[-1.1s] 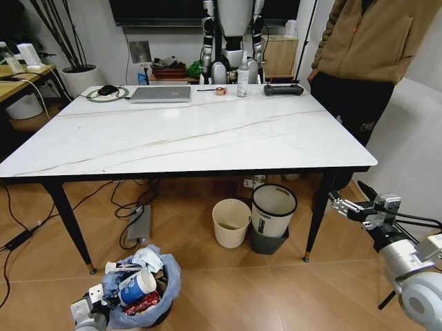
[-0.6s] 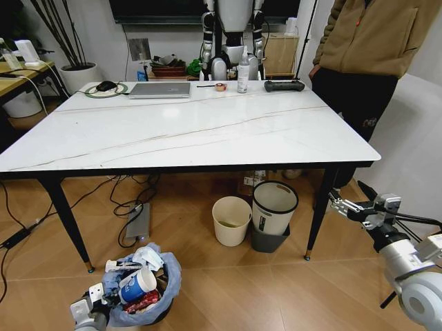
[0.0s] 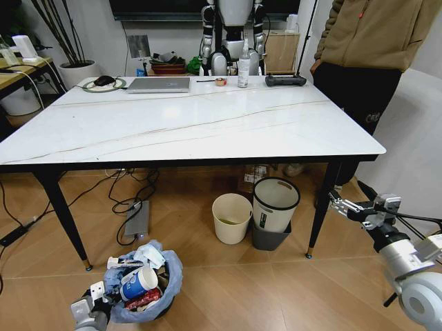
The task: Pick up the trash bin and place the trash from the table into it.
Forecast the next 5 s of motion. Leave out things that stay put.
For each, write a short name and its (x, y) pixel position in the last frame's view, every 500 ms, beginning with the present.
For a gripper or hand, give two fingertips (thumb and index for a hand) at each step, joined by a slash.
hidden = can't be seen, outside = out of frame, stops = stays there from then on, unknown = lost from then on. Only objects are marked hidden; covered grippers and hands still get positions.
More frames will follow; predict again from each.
person's hand: (316, 68)/(312, 75) (317, 64)/(314, 72) (318, 60)/(315, 68) (319, 56)/(316, 64) (320, 52)/(317, 60) (321, 49)/(318, 57) stops
robot's left gripper: (117, 284)/(117, 284) (117, 283)/(117, 283) (118, 283)/(118, 283) (117, 284)/(118, 284) (117, 283)/(118, 283) (117, 283)/(117, 283) (119, 279)/(120, 279) (118, 278)/(118, 278) (118, 278)/(119, 278) (115, 280)/(122, 277) (99, 285)/(118, 278)

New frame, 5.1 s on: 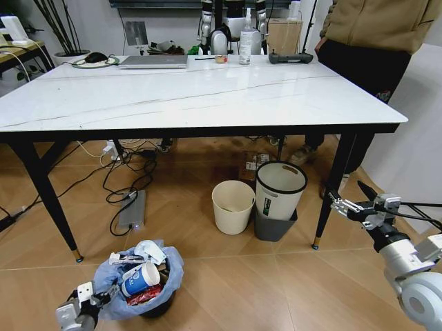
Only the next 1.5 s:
robot's left gripper: (95, 288)/(117, 280) (85, 291)/(113, 281) (86, 275)/(115, 266) (94, 217)/(128, 216)

